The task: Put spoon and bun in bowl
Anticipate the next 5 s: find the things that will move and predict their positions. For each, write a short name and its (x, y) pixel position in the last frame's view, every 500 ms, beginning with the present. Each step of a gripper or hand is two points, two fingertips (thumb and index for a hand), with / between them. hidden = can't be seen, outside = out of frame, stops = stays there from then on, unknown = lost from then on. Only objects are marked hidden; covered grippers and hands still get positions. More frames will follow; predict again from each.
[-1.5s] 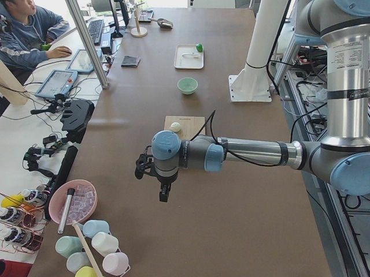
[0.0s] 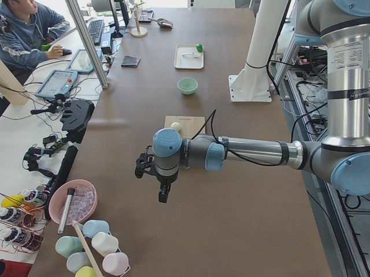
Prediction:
robot's left gripper: (165, 199)/(170, 178) (165, 200)/(170, 180) (163, 198)/(168, 178) (155, 183)/(163, 165) (158, 162)/(164, 145) (162, 143)/(166, 127) (163, 134)/(166, 120) (167, 130)/(169, 116) stops
robot's right gripper: (192, 7)/(192, 3) (192, 7)/(191, 3) (191, 7)/(191, 3) (189, 7)/(188, 2) (188, 7)/(186, 4) (184, 17)/(183, 14) (181, 29)/(181, 25) (183, 39)/(183, 35) (188, 49)/(188, 45) (189, 56)/(189, 52) (190, 57)/(190, 55)

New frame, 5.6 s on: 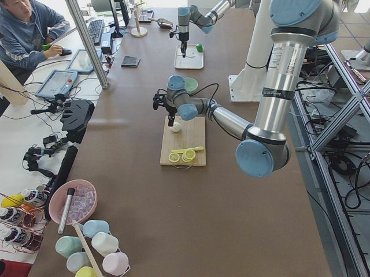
white bun: (176, 127) (176, 127) (176, 127) (176, 127) (175, 122) (174, 109) (173, 103) hidden hidden hidden hidden
white spoon: (188, 55) hidden hidden hidden (185, 83) hidden hidden hidden hidden hidden hidden
robot's left gripper: (170, 126)/(172, 113) (174, 126)/(175, 113) (177, 126)/(179, 114) (178, 127)/(180, 117) (179, 127)/(180, 122) (177, 111)/(177, 110) (182, 85)/(182, 85) (186, 80)/(187, 77) (171, 102)/(175, 90) (158, 137)/(166, 123) (151, 163)/(159, 147)
robot's right gripper: (185, 58)/(185, 57) (178, 65)/(179, 64) (179, 77)/(180, 76) (175, 78)/(181, 76) (171, 73)/(179, 70) (169, 67)/(178, 65) (172, 53)/(179, 50) (170, 43)/(176, 40) (173, 29)/(178, 25) (179, 14)/(180, 11) (181, 6)/(182, 2)

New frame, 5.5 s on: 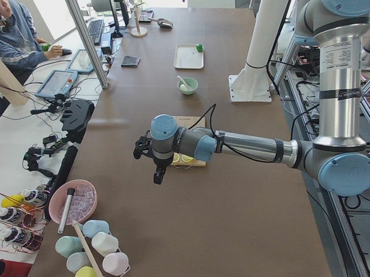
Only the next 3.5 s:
hand on the right: (58, 46)/(62, 48) (57, 46)/(62, 47) (54, 45)/(59, 47) (50, 45)/(54, 46) (46, 45)/(51, 46) (47, 46)/(51, 48) (50, 48)/(54, 49) (52, 49)/(57, 50)
robot's left gripper: (159, 181)/(166, 163) (163, 186)/(169, 167) (163, 186)/(169, 167) (164, 188)/(169, 169) (164, 188)/(169, 169) (164, 188)/(169, 169) (164, 188)/(169, 170) (160, 186)/(166, 166)

